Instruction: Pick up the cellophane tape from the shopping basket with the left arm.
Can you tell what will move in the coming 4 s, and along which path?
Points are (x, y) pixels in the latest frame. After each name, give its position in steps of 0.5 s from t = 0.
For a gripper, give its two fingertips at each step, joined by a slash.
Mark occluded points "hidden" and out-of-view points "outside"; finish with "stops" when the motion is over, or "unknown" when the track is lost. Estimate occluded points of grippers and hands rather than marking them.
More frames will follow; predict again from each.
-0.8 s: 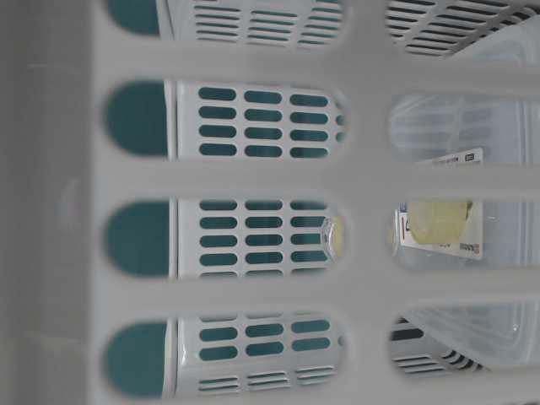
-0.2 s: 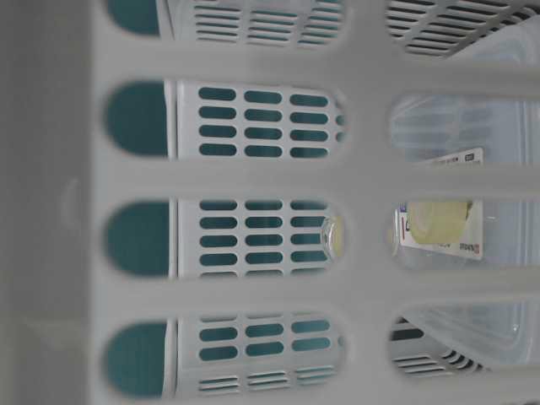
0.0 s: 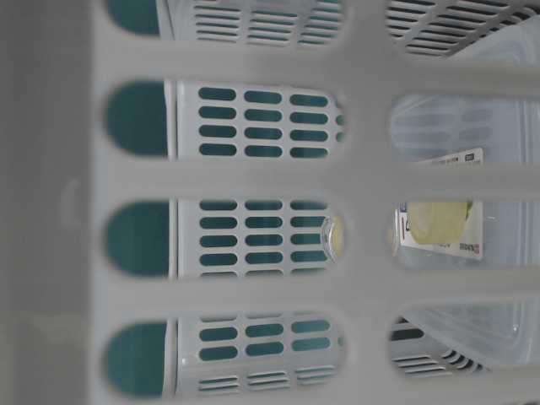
yellowish cellophane tape roll: (438, 216) (438, 216) (438, 216) (438, 216) (440, 218) (298, 214) (147, 217) (94, 223) (101, 221)
black robot gripper: outside outside (349, 208)/(335, 197) (437, 206)/(418, 200) (475, 206)/(459, 202) (325, 205)/(314, 201) (170, 205)/(161, 200) (119, 203)/(111, 199) (125, 201)/(116, 197)

